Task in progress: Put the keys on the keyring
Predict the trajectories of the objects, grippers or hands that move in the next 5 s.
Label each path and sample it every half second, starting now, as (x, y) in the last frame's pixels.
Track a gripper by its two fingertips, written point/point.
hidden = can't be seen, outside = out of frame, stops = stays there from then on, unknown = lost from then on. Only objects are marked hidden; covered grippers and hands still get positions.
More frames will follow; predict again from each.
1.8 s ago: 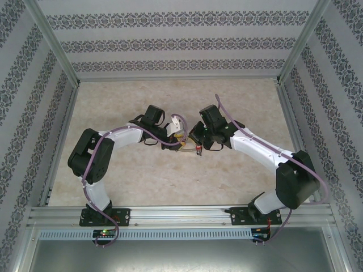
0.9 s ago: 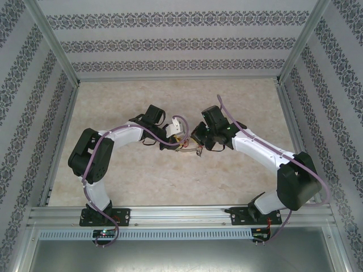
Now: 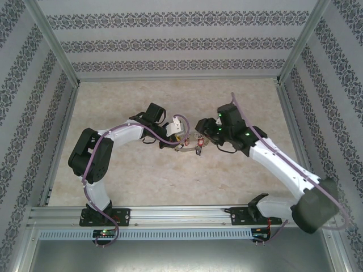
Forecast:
large metal keyring with clips: (192, 142) (192, 142) (192, 142) (192, 143) (194, 142) (194, 135) (200, 138) stops
robot's left gripper: (181, 142)/(181, 144) (181, 143)/(181, 144) (182, 143)/(182, 145) (182, 143)/(182, 145) (183, 138)/(183, 145) (179, 114)/(183, 134) (191, 132)/(195, 142) (196, 134)/(197, 138) (196, 133)/(197, 138) stops
robot's right gripper: (197, 128)/(204, 133) (212, 133)/(219, 127) (206, 143)/(207, 134) (205, 146)/(204, 141) (205, 144)/(205, 140) (206, 141)/(208, 138) stops

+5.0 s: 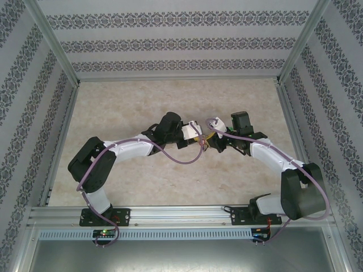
robot's left gripper: (195, 130)/(197, 137) (196, 126)/(198, 134) (197, 130)/(199, 137) (197, 130)/(198, 136) (198, 129)/(200, 135) (199, 130)/(199, 132) (199, 131)/(199, 131) (197, 124)/(198, 124) (196, 118)/(196, 119) (198, 125)/(198, 125) (201, 124)/(201, 124)
robot's right gripper: (206, 140)/(207, 139) (206, 140)/(207, 139) (206, 140)/(207, 140) (206, 141)/(207, 140) (207, 141)/(207, 140) (207, 141)/(208, 140) (207, 141)/(208, 140) (205, 148)/(207, 142) (209, 138)/(211, 131) (212, 126)/(213, 121) (203, 127)/(204, 123)

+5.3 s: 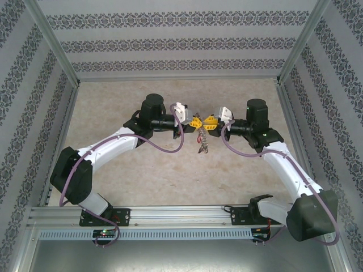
large metal keyring with clips: (202, 134) (200, 134) (200, 138) (203, 146) (200, 150) stops
key with red tag: (199, 139) (197, 139) (198, 143) (199, 151) (198, 156) stops
robot's left gripper: (201, 125)/(201, 125) (201, 125)/(201, 125) (200, 122)/(200, 129) (198, 130)/(198, 137) (195, 138)/(195, 144) (196, 138)/(197, 144) (199, 138)/(200, 143) (197, 142)/(198, 147) stops
robot's right gripper: (203, 127)/(204, 123) (202, 126)/(202, 125) (201, 130)/(201, 130) (202, 139)/(202, 138) (203, 143)/(203, 143) (204, 144)/(204, 144) (203, 143)/(203, 143) stops

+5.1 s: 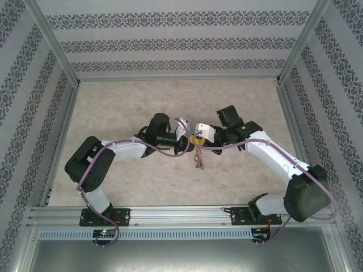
large metal keyring with clips: (199, 151) (195, 152) (193, 153) (193, 154) (192, 153) (195, 152) (195, 152) (195, 151) (195, 151) (195, 148) (192, 140)
key with red tag: (196, 158) (192, 160) (189, 160) (188, 160) (187, 160) (189, 160) (189, 160) (189, 159) (189, 159) (188, 155) (188, 146)
robot's left gripper: (199, 143)/(199, 145) (198, 143)/(199, 146) (197, 143)/(198, 149) (196, 144)/(197, 149) (195, 142)/(196, 148) (194, 142)/(194, 148) (195, 143)/(195, 149) (198, 147)/(198, 149) (198, 146)/(198, 147) (194, 141)/(194, 141) (191, 132)/(191, 133)
robot's right gripper: (201, 144)/(201, 144) (201, 145)/(201, 145) (199, 147)/(199, 147) (198, 147)/(198, 147) (198, 148)/(198, 147) (199, 147)/(199, 147) (199, 148)/(199, 148) (200, 147)/(200, 147) (200, 147)/(200, 145) (209, 134)/(212, 128) (218, 120)/(226, 117)

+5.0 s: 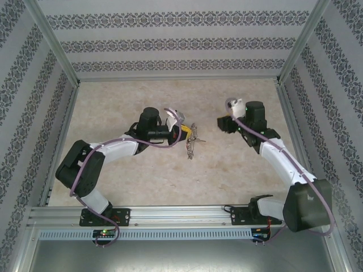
large metal keyring with clips: (192, 140) (188, 136) (185, 133) (182, 134) (182, 134) (184, 135) (186, 135) (187, 137) (188, 139) (189, 140) (192, 141)
key with red tag: (188, 146) (186, 141) (184, 137) (181, 138) (181, 138) (183, 138) (186, 138) (186, 140) (187, 142) (187, 144) (189, 144)
key with green tag: hidden hidden (228, 130) (228, 129) (220, 130) (208, 132) (198, 133) stops
robot's left gripper: (191, 132)/(191, 132) (182, 124)/(182, 124) (179, 123)/(179, 124) (178, 124)/(178, 124) (178, 124)/(178, 124) (177, 126)/(178, 126) (184, 125)/(184, 125) (189, 131)/(189, 131) stops
robot's right gripper: (219, 119)/(227, 117) (233, 123)/(238, 125) (228, 127)/(234, 124) (231, 129)/(233, 127) (232, 124)/(232, 124) (217, 116)/(217, 116) (196, 133)/(196, 132) (192, 134)/(192, 134) (192, 134)/(192, 134) (194, 133)/(194, 133) (197, 132)/(197, 132)

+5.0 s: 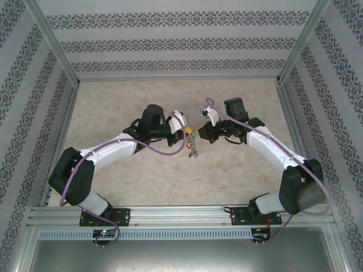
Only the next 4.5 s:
key with red tag: (189, 144) (192, 144) (189, 142) (191, 141) (196, 143) (193, 144) stops
robot's right gripper: (197, 132)/(197, 132) (197, 132)/(197, 132) (196, 133)/(196, 133) (199, 133)/(200, 130) (204, 132)/(205, 127) (200, 133)/(201, 127) (198, 132)/(199, 127) (198, 135)/(199, 130) stops

